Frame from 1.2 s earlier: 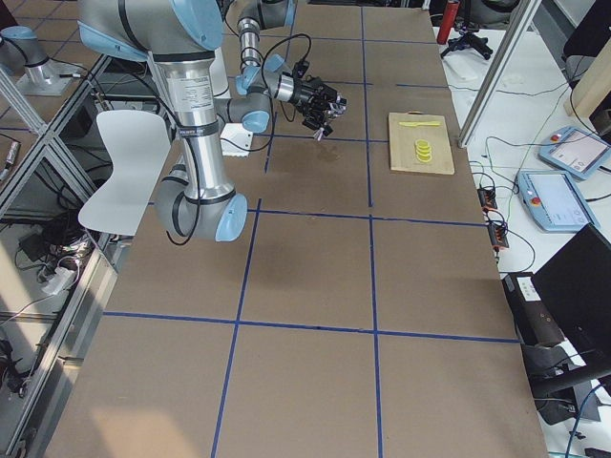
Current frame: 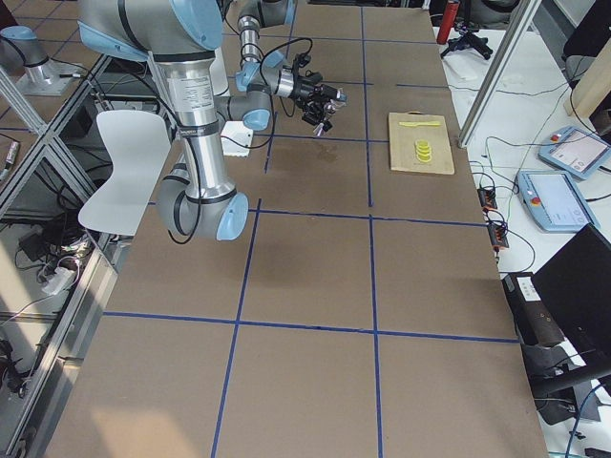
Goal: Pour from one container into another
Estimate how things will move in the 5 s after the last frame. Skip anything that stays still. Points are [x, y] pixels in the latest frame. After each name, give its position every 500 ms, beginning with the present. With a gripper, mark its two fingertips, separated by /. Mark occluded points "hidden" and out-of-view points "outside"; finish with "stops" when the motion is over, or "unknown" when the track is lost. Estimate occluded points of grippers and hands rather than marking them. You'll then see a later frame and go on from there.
small clear glass cup: [339, 98] [338, 96] [337, 101] [337, 111] [339, 135] [341, 154] [343, 167] [340, 178] [335, 187] [326, 196] [318, 204]
steel jigger: [323, 122] [322, 119] [323, 112] [325, 104] [331, 94] [336, 84] [340, 76] [343, 64] [344, 57] [346, 55] [347, 53]
robot's left gripper: [329, 130]/[327, 132] [329, 127]/[327, 129] [329, 120]/[326, 122] [332, 112]/[329, 114] [338, 100]/[336, 103] [343, 91]/[341, 93] [347, 83]/[346, 84] [349, 70]/[349, 71] [351, 60]/[351, 61] stops
robot's right gripper: [339, 102]/[345, 100] [340, 98]/[345, 99] [341, 94]/[344, 99] [340, 109]/[343, 115] [343, 131]/[345, 139] [347, 157]/[347, 165] [351, 166]/[350, 176] [350, 180]/[348, 191] [339, 185]/[336, 196] [324, 197]/[322, 208] [323, 203]/[321, 214]

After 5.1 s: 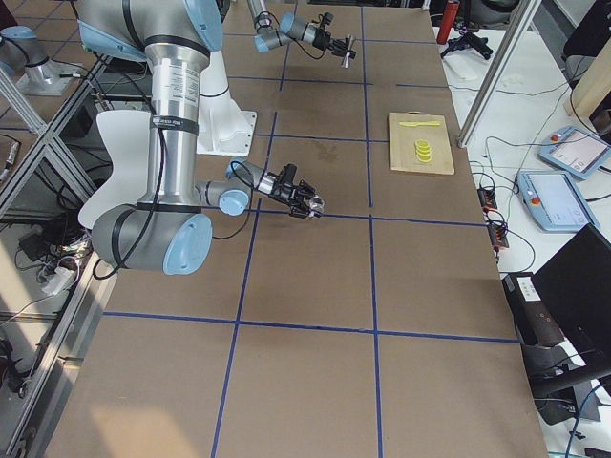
robot's right gripper: [323, 204]/[321, 215] [323, 209]/[320, 219] [323, 209]/[320, 221] [322, 210]/[319, 225] [320, 199]/[315, 219] [312, 204]/[307, 223] [297, 191]/[292, 209] [284, 175]/[279, 193] [292, 171]/[289, 192] [294, 176]/[294, 198] [295, 189]/[298, 211]

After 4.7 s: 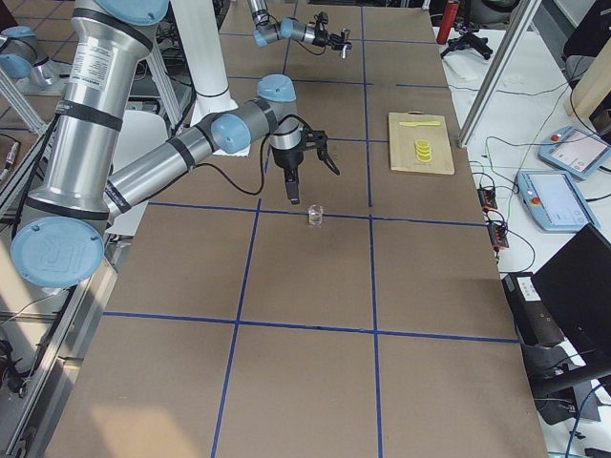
steel jigger: [345, 44] [342, 46] [338, 49] [334, 54] [331, 58] [331, 59] [331, 61] [330, 63] [329, 65] stops
robot's left gripper: [349, 47]/[350, 49] [346, 50]/[347, 52] [343, 52]/[344, 54] [337, 60]/[338, 62] [336, 60]/[337, 63] [337, 62]/[337, 64] [337, 64]/[337, 66] [335, 65]/[335, 68] [333, 68]/[333, 70] stops
robot's right gripper: [295, 181]/[295, 203] [296, 192]/[299, 214] [298, 195]/[301, 218] [299, 198]/[303, 221] stops

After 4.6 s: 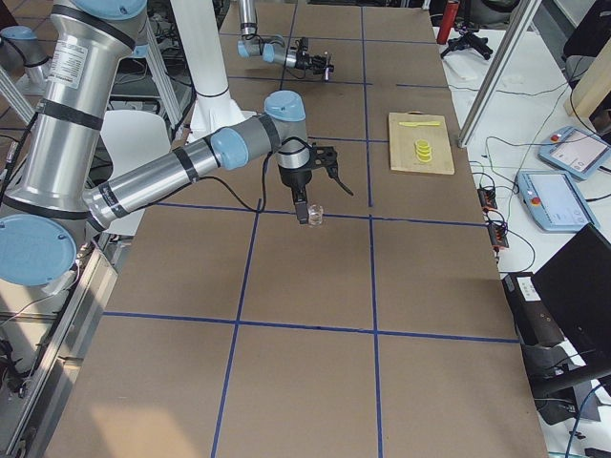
robot's left gripper: [332, 69]/[332, 72] [331, 69]/[331, 73] [330, 67]/[330, 75] [328, 67]/[328, 78] [327, 69]/[327, 79] [326, 67]/[325, 77] [323, 65]/[322, 75] [319, 66]/[318, 76] [316, 64]/[314, 73] [310, 67]/[308, 75] [305, 68]/[301, 75]

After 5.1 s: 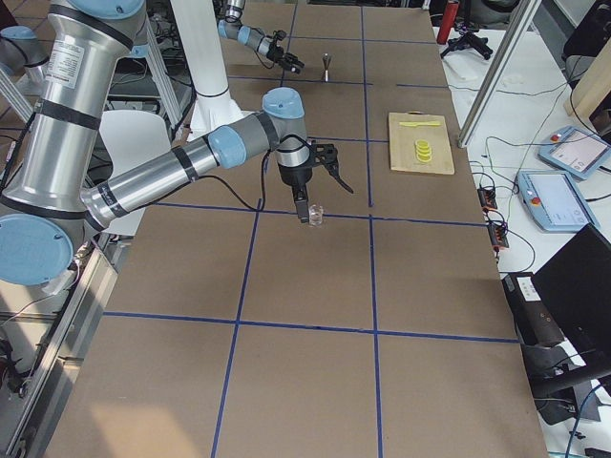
robot's left gripper: [303, 69]/[299, 74] [295, 67]/[291, 69] [294, 57]/[289, 56] [297, 46]/[292, 44] [312, 39]/[306, 38] [332, 33]/[325, 34] [349, 29]/[342, 32] [358, 22]/[351, 28] [360, 6]/[353, 13] outside outside
robot's right gripper: [302, 198]/[305, 221] [302, 197]/[305, 221] [302, 198]/[305, 221] [302, 199]/[305, 222] [301, 200]/[305, 224] [301, 202]/[305, 226] [301, 208]/[305, 233] [302, 228]/[307, 255] [303, 251]/[306, 281] [302, 264]/[304, 295] [294, 289]/[293, 322]

